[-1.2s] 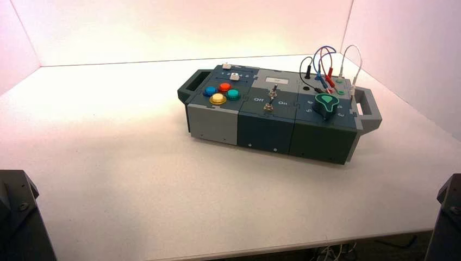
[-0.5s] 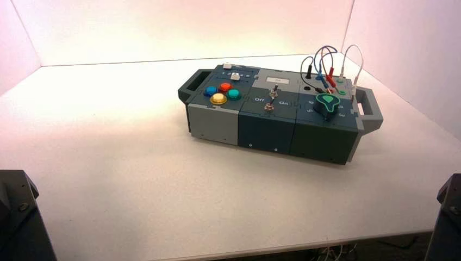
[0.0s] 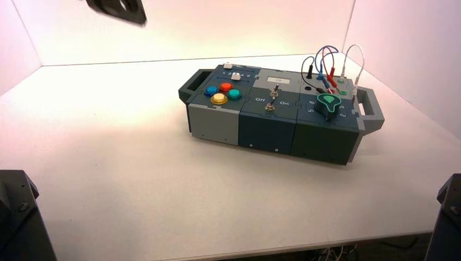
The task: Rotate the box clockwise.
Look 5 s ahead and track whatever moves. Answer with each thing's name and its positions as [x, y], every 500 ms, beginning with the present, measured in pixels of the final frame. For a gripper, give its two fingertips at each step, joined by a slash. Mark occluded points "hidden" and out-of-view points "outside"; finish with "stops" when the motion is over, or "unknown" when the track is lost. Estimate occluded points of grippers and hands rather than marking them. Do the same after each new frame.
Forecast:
robot's left gripper: [137, 28]/[137, 28] [158, 56]/[158, 56] [190, 95]/[190, 95] [208, 120]/[208, 121] [206, 131]/[206, 131] [209, 137]/[209, 137] [214, 137]/[214, 137] [210, 132]/[210, 132] [203, 131]/[203, 131] [200, 125]/[200, 125] [192, 118]/[192, 118]
robot's right gripper: outside outside [339, 5]/[339, 5] [325, 28]/[326, 28] [321, 59]/[321, 59] [320, 74]/[320, 74] [321, 77]/[322, 77] [322, 80]/[323, 80] [325, 84]/[325, 84] [326, 88]/[326, 88] [321, 93]/[321, 93]

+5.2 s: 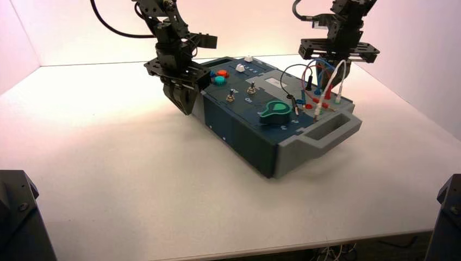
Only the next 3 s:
grey and blue control box: [268, 113] [262, 113] [257, 112] stops
robot's left gripper: [190, 113]/[190, 113] [189, 106]/[189, 106] [188, 103]/[188, 104] [180, 77]/[180, 77] [169, 21]/[169, 21] outside outside
robot's right gripper: [319, 96]/[320, 96] [310, 104]/[310, 104] [306, 107]/[306, 107] [300, 93]/[301, 92] [304, 47]/[305, 47] [328, 13]/[329, 13] outside

